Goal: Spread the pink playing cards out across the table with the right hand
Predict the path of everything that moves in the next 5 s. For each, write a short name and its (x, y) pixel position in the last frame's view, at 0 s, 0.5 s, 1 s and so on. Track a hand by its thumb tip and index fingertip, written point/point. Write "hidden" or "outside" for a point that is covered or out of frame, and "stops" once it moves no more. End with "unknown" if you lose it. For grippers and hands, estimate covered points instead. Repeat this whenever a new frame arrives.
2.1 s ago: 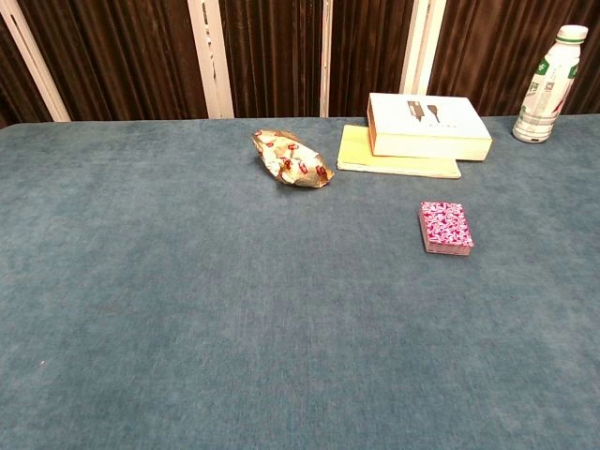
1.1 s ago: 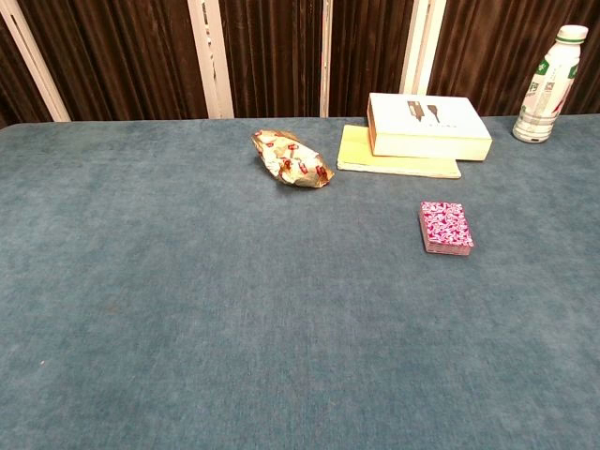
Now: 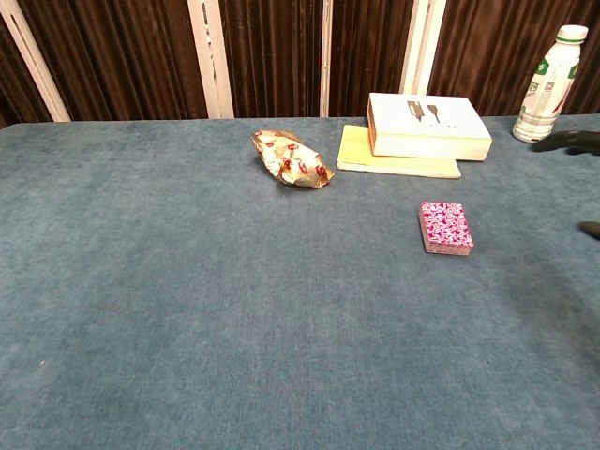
pink playing card packet: (446, 225) (446, 225) (446, 225) (446, 225) (446, 225) (446, 225) (446, 221) (476, 197) (534, 200) (535, 216) (529, 217)
pink playing card: (445, 228) (445, 228) (445, 228) (445, 228) (445, 228) (445, 228) (446, 223) (459, 207) (465, 219) stops
right robot hand: (580, 226)/(533, 147) (457, 253)/(425, 165) (410, 229)/(384, 146) (434, 248)/(414, 176) (442, 250)/(424, 188) (450, 252)/(436, 200) (455, 248)/(446, 198) (487, 226)/(476, 175) (542, 229)/(533, 179) (553, 240)/(539, 190) (544, 240)/(523, 184)

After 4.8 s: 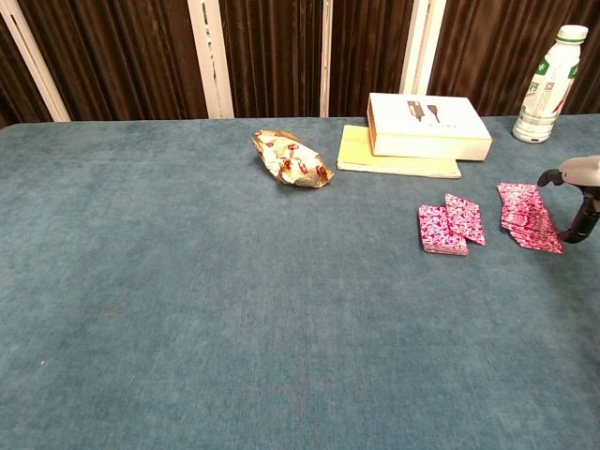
pink playing card packet: (443, 230) (443, 230) (443, 230) (443, 230) (443, 230) (441, 230) (440, 231) (439, 224) (421, 236) (373, 270) (364, 275)
right robot hand: (560, 236)/(539, 184) (522, 246)/(498, 185) (479, 253)/(454, 190) (457, 257)/(433, 194) (459, 257)/(439, 202) (451, 256)/(435, 206) (448, 256)/(432, 209) (446, 249)/(434, 203) (429, 265)/(411, 213) (385, 300)/(365, 243) (387, 304)/(357, 231)

